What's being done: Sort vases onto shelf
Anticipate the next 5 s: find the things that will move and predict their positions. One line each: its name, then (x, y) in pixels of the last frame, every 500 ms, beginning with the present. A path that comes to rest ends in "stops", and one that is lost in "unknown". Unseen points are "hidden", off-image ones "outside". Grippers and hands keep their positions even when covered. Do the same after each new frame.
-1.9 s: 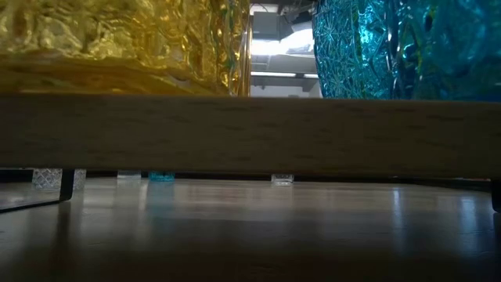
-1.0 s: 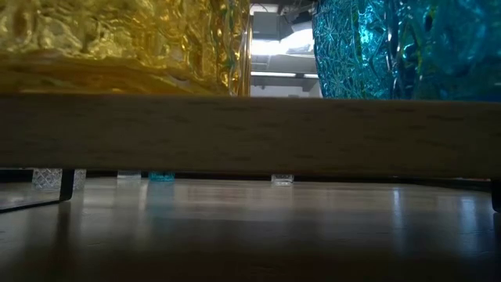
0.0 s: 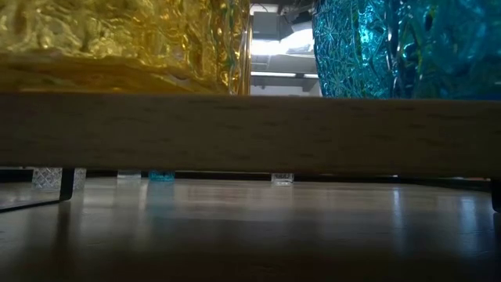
yellow textured glass vase: (121, 45) (121, 45) (130, 45) (144, 45) stops

